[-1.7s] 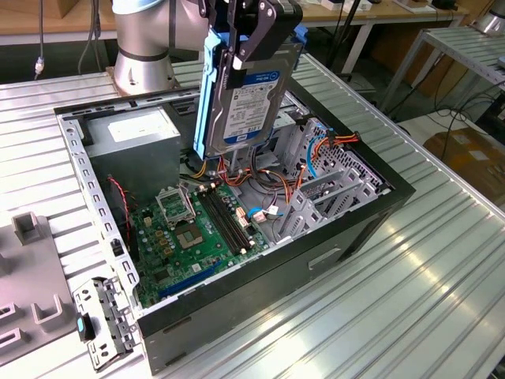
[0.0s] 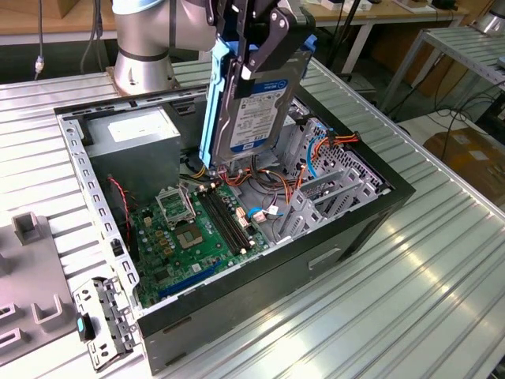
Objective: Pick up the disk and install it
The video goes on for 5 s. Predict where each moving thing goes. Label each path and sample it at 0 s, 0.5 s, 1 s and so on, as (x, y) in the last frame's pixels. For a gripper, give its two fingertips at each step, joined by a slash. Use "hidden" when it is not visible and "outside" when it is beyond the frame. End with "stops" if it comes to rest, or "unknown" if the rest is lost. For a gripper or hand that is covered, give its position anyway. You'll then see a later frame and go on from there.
hard disk in blue caddy: (252, 100) (257, 104) (264, 104) (272, 102) (277, 100) (282, 101) (287, 107) (293, 111) (305, 114) (312, 121) (318, 125)
gripper: (229, 80)/(243, 96) (233, 83)/(246, 99) (240, 82)/(254, 97) (252, 80)/(266, 95) (258, 79)/(272, 94) (258, 79)/(272, 94) (264, 84)/(278, 100) (274, 93)/(289, 109) (289, 94)/(304, 109) (298, 102)/(313, 117) (304, 105)/(319, 121)

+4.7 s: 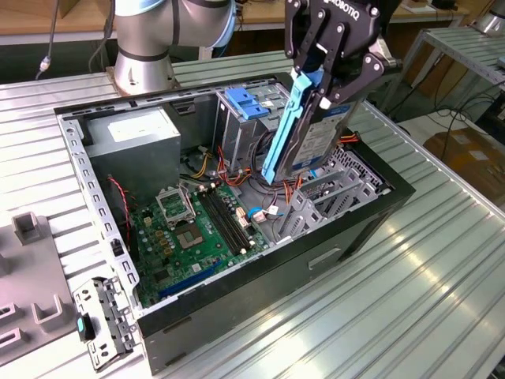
hard disk in blue caddy: (314, 124) (320, 125) (327, 129) (335, 134) (342, 135) (347, 133) (347, 133) (347, 133) (347, 136) (346, 138) (346, 141)
gripper: (300, 105)/(315, 120) (307, 105)/(322, 120) (314, 109)/(329, 124) (326, 116)/(341, 131) (337, 115)/(352, 130) (340, 115)/(356, 130) (340, 116)/(355, 130) (340, 116)/(355, 130) (341, 118)/(356, 132) (340, 121)/(355, 135) (339, 123)/(354, 138)

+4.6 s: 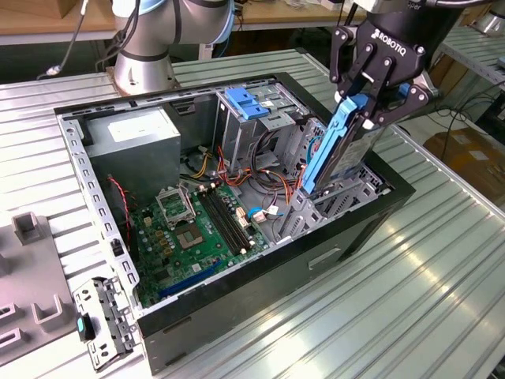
hard disk in blue caddy: (346, 139) (346, 141) (345, 144) (344, 147) (343, 150) (340, 157) (336, 163) (333, 169) (328, 177) (324, 183) (321, 189)
gripper: (340, 122)/(355, 136) (339, 124)/(354, 138) (339, 126)/(353, 141) (339, 129)/(353, 143) (339, 132)/(353, 146) (336, 139)/(350, 153) (332, 145)/(346, 159) (329, 151)/(343, 165) (325, 160)/(337, 174) (321, 167)/(333, 181) (320, 169)/(332, 183)

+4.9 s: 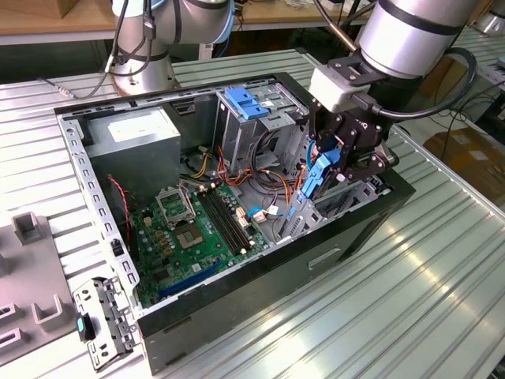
hard disk in blue caddy: (322, 186) (317, 198) (315, 205) stops
gripper: (320, 169)/(332, 183) (320, 170)/(332, 183) (318, 168)/(334, 185) (318, 168)/(333, 185) (321, 174)/(329, 182) (325, 178)/(325, 179) (325, 178)/(325, 179) (325, 179)/(325, 179) (326, 178)/(326, 179) (333, 175)/(333, 175) (347, 169)/(347, 169)

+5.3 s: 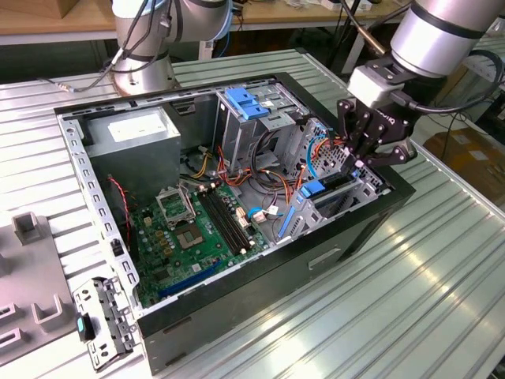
gripper: (349, 168)/(349, 169) (350, 166)/(351, 166) (351, 165)/(352, 165) (354, 163)/(354, 163) (360, 160)/(360, 160) (362, 159)/(362, 159) (364, 155)/(364, 155) (362, 149)/(362, 149) (361, 142)/(361, 143) (360, 137)/(360, 137) (358, 130)/(359, 131)

